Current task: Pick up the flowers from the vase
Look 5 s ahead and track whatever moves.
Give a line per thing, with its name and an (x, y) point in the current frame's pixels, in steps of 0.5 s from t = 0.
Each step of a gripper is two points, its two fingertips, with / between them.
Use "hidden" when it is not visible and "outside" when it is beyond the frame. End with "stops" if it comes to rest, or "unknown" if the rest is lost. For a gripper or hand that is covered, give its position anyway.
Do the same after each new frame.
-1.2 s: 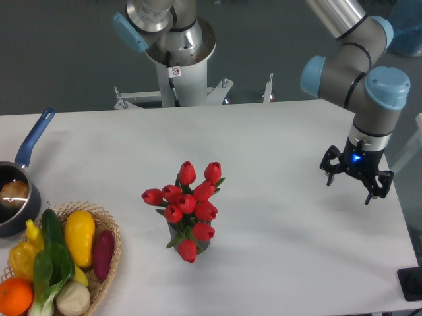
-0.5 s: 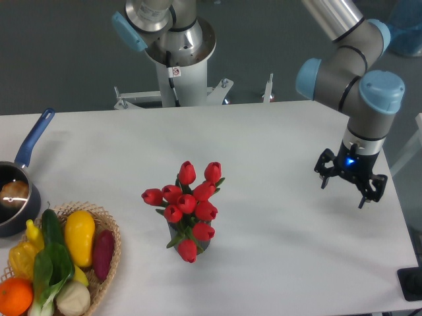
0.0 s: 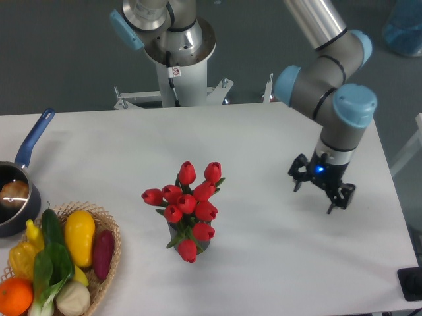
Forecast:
red tulip bouquet: (187, 209) (187, 209) (187, 209) (187, 209) (187, 209) (183, 208) (173, 202) (180, 197) (187, 192) (192, 180) (193, 157)
gripper: (332, 209)/(300, 189) (304, 211)/(275, 190) (265, 215)/(236, 191) (235, 216)/(206, 189) (216, 217)/(188, 187) (198, 219)/(171, 187) (180, 212)/(173, 204) (183, 210)/(178, 205) (187, 207)/(181, 201) (201, 190)/(194, 184) (194, 172)/(187, 166)

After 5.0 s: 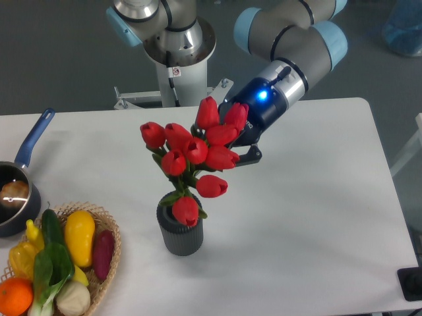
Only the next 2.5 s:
red tulip bouquet: (193, 157) (208, 141) (278, 140) (310, 171) (323, 191) (328, 209)
gripper: (194, 172)/(187, 166) (206, 161)/(199, 154) (271, 158)/(263, 152) (301, 182)/(295, 179) (323, 188)/(320, 187) (341, 194)/(338, 193)

